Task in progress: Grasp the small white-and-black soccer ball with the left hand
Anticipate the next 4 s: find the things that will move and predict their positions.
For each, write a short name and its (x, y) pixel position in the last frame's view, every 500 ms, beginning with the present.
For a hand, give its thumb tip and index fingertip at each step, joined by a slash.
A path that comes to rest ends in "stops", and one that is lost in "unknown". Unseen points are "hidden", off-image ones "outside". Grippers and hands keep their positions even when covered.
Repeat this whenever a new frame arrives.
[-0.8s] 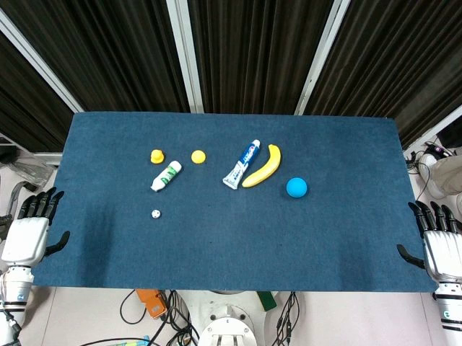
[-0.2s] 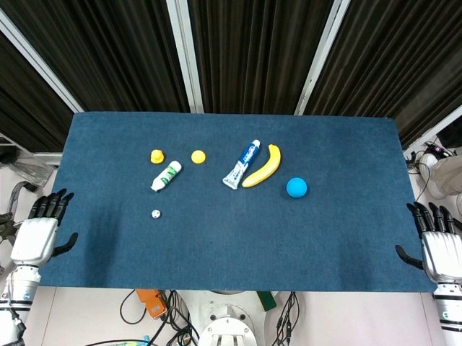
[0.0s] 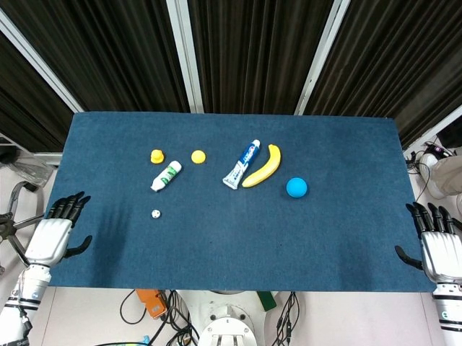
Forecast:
left robot hand: (90, 236)/(90, 197) (123, 232)/(128, 195) (134, 224)/(138, 195) (146, 224)/(149, 201) (149, 222)/(153, 202) (154, 221)/(156, 205) (157, 220)/(157, 208) (156, 220)/(156, 210) (155, 222)/(156, 212)

